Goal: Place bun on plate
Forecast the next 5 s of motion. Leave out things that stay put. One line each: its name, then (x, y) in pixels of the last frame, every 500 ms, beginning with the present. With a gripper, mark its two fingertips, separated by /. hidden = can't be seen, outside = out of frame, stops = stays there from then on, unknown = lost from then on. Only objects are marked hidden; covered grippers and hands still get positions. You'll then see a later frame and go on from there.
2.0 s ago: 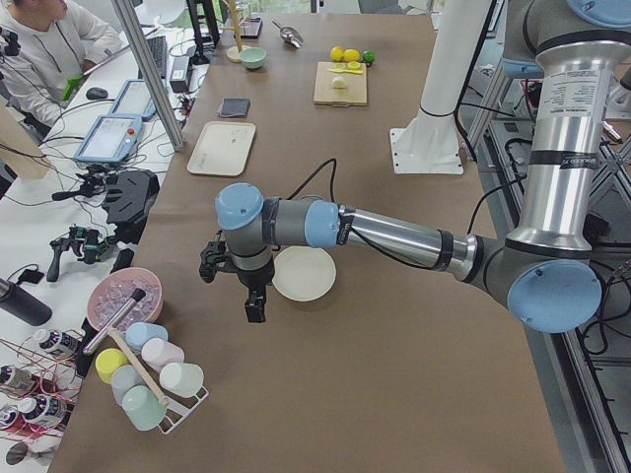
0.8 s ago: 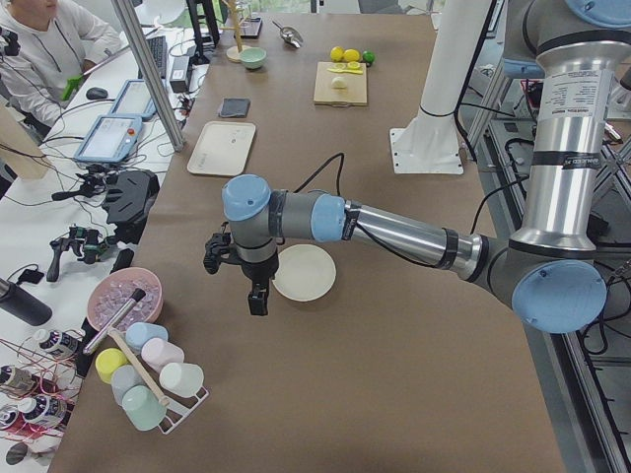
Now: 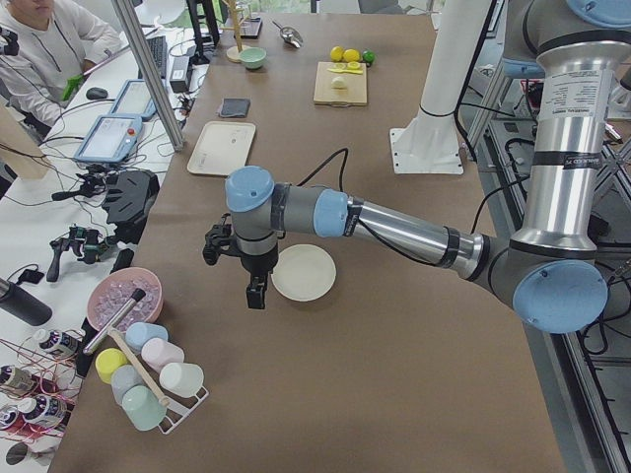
round cream plate: (304, 273) (304, 273) (304, 273) (304, 273) (304, 273) (304, 273) (304, 273) (305, 269) (306, 266) (299, 242) (287, 202)
robot's left gripper: (260, 308)/(269, 275) (244, 297)/(257, 266) (237, 300)/(250, 268) (239, 314)/(254, 283) (253, 314)/(263, 284) (275, 305)/(278, 277) (285, 309)/(289, 281) (294, 311)/(298, 285) (300, 302)/(301, 291) (299, 283)/(299, 281) (284, 231)/(284, 229)
robot's right gripper: (320, 1)/outside outside outside (309, 3)/outside (307, 28)/(303, 19) (306, 41)/(303, 32) stops

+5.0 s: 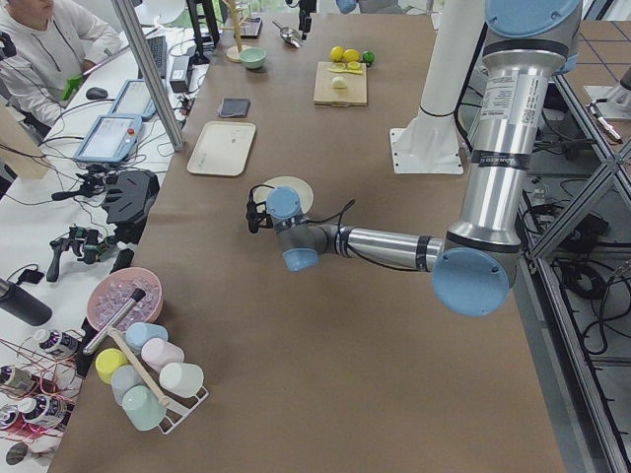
round cream plate: (286, 199) (297, 158) (310, 141) (315, 140) stops
robot's left gripper: (285, 226)/(285, 224) (298, 182)/(298, 181) (316, 164)/(315, 162) (320, 160)/(320, 159) (319, 162)/(318, 153) (304, 160)/(302, 137) (273, 184)/(274, 160) (246, 236)/(254, 211) (242, 258)/(252, 231) stops
robot's right gripper: (305, 41)/(302, 32) (304, 40)/(302, 31) (304, 40)/(302, 31) (304, 40)/(302, 31) (305, 40)/(302, 31) (308, 46)/(306, 38) (315, 57)/(313, 49) (324, 74)/(323, 64) (334, 86)/(334, 75) (339, 89)/(339, 79) (340, 88)/(340, 84)

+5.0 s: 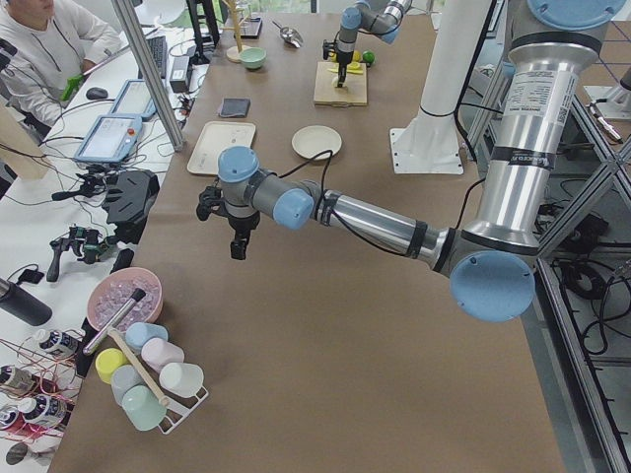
small white bun: (339, 83) (332, 99) (324, 115) (317, 132) (316, 141) (316, 149) stops
robot's left gripper: (242, 258)/(252, 231) (242, 259)/(251, 232) (246, 280)/(255, 252) (246, 298)/(256, 269) (248, 304)/(257, 275) (247, 308)/(256, 278) (247, 330)/(256, 297) (256, 337)/(264, 300) stops
robot's right gripper: (340, 88)/(340, 84) (337, 92)/(337, 89) (327, 109)/(327, 105) (316, 135)/(317, 131) (316, 146)/(319, 135) (315, 143)/(317, 130) (302, 131)/(304, 118) (292, 102)/(292, 90) (291, 49)/(289, 39) (308, 14)/(304, 3) (332, 8)/outside

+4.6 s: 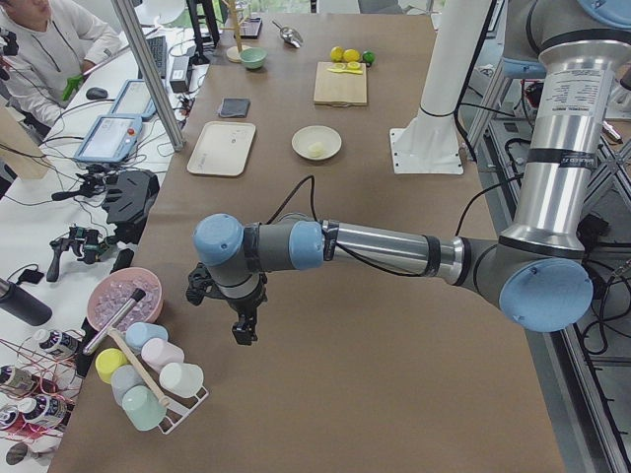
robot's right gripper: (315, 10)/outside (334, 9)/outside (334, 5)/outside (330, 8)/outside stops

